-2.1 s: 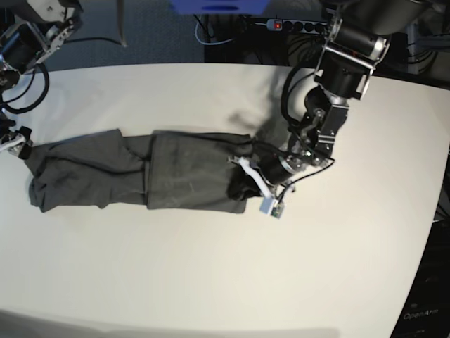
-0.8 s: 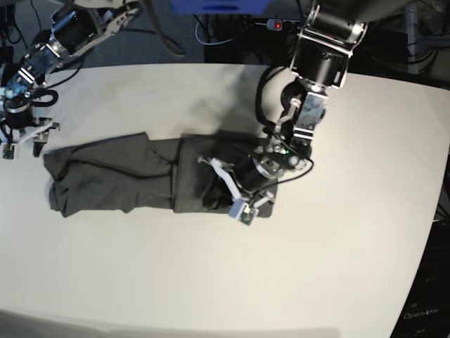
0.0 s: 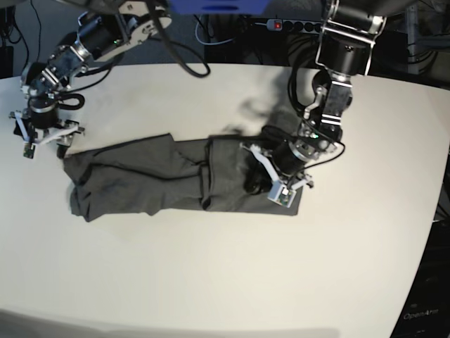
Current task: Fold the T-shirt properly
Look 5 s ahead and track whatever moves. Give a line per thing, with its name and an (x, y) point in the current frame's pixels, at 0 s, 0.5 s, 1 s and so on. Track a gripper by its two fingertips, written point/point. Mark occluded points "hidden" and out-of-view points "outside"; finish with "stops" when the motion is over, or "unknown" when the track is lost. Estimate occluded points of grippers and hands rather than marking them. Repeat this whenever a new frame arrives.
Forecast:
robot's left gripper: (250, 191)/(247, 189) (239, 191)/(237, 189) (239, 190)/(236, 189) (240, 188)/(237, 187) (238, 188)/(236, 187) (243, 188)/(241, 187) stops
robot's right gripper: (55, 157)/(32, 149) (42, 140)/(22, 129) (45, 149)/(22, 142) (47, 171)/(23, 167) (43, 164)/(17, 162) (79, 163)/(54, 157) (74, 168)/(56, 159) (65, 168)/(49, 159) (73, 164)/(59, 154) (81, 171)/(66, 161) (98, 181)/(82, 173)

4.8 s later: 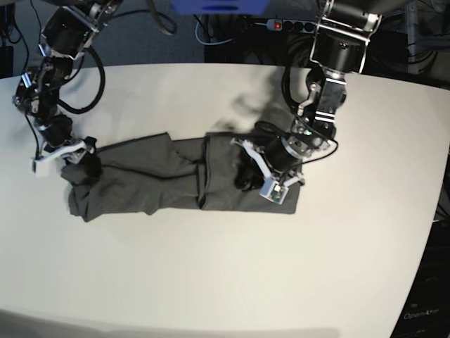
dark grey T-shirt: (181, 175) (181, 175) (181, 175) (183, 175) (184, 174) (183, 173) (183, 172) (176, 172) (167, 172) (160, 173) (159, 175)
robot's left gripper: (244, 188)/(241, 186) (243, 186)/(241, 185) (243, 186)/(240, 185) (243, 186)/(240, 185) (255, 185)/(252, 183) (299, 175)/(297, 174) (326, 193)/(323, 192) (294, 188)/(291, 187) (273, 186)/(271, 185) (239, 179)/(237, 178) (245, 181)/(243, 179)
robot's right gripper: (94, 175)/(79, 167) (94, 180)/(78, 173) (107, 184)/(90, 178) (110, 185)/(103, 183) (106, 182)/(105, 182) (101, 176)/(99, 176) (101, 172)/(99, 172) (96, 173)/(94, 172) (97, 179)/(95, 179) (107, 189)/(105, 189) (101, 194)/(98, 194)

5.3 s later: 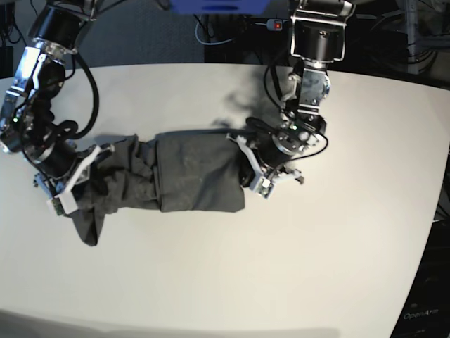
dark grey T-shirt: (159, 176) (159, 176) (167, 176) (174, 175) (177, 174) (180, 172) (182, 169) (184, 168) (188, 168) stops
robot's left gripper: (245, 181)/(243, 180) (233, 179)/(231, 177) (232, 178)/(229, 177) (231, 176)/(229, 175) (232, 176)/(229, 174) (232, 176)/(229, 174) (232, 176)/(229, 174) (238, 176)/(236, 174) (284, 179)/(282, 178) (290, 177)/(287, 176) (289, 177)/(286, 176)
robot's right gripper: (105, 193)/(103, 194) (116, 192)/(113, 192) (153, 193)/(150, 194) (167, 181)/(165, 182) (181, 181)/(179, 182) (190, 175)/(188, 176) (206, 170)/(189, 177) (192, 172)/(164, 184) (159, 168)/(156, 169) (173, 175)/(173, 176) (193, 182)/(193, 183)

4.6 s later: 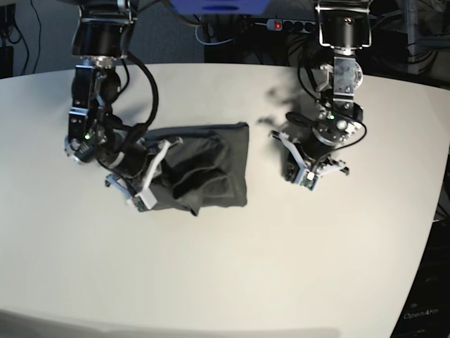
robot's right gripper: (174, 180)/(173, 181) (201, 183)/(201, 183) (221, 180)/(220, 180) (211, 184)/(210, 184) (209, 187)/(208, 187) (232, 189)/(232, 190) (234, 173)/(233, 173) (231, 198)/(230, 198) (239, 182)/(238, 182) (214, 216)/(213, 216) (180, 184)/(180, 184)

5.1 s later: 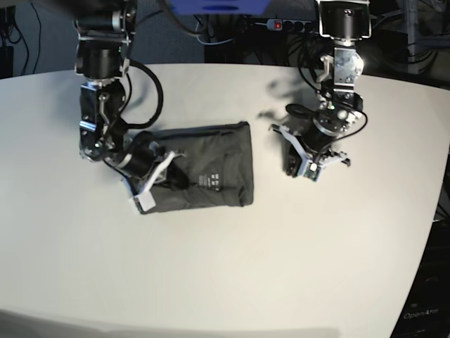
dark grey T-shirt: (191, 168) (193, 169) (193, 169) (193, 170) (193, 170) (193, 173) (195, 179) (199, 184) (189, 189) stops
robot's left gripper: (290, 170)/(287, 168) (289, 166)/(286, 165) (276, 129)/(273, 128) (255, 122)/(245, 117) (257, 120)/(245, 115) (260, 145)/(248, 140) (259, 169)/(248, 163) (271, 206)/(259, 200) (249, 228)/(238, 222) (278, 225)/(267, 220) (297, 186)/(285, 181)
robot's right gripper: (183, 183)/(182, 184) (166, 195)/(166, 195) (117, 187)/(115, 188) (122, 169)/(107, 179) (128, 159)/(113, 168) (132, 150)/(117, 159) (144, 143)/(129, 151) (166, 134)/(151, 142) (171, 122)/(156, 131) (131, 118)/(116, 128) (118, 165)/(107, 172)

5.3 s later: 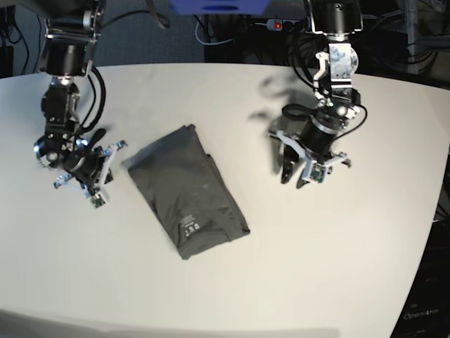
robot's left gripper: (293, 186)/(280, 181) (273, 196)/(271, 195) (275, 212)/(272, 212) (267, 224)/(265, 223) (234, 224)/(232, 223) (234, 242)/(232, 241) (264, 236)/(262, 235) (267, 227)/(265, 225) (253, 240)/(251, 239) (233, 250)/(231, 249) (229, 250)/(227, 249)
robot's right gripper: (112, 178)/(111, 179) (117, 191)/(116, 191) (122, 191)/(121, 191) (129, 180)/(128, 180) (141, 161)/(140, 161) (147, 143)/(146, 143) (124, 155)/(123, 156) (134, 172)/(134, 172) (145, 164)/(144, 164) (156, 142)/(156, 142) (159, 138)/(158, 139)

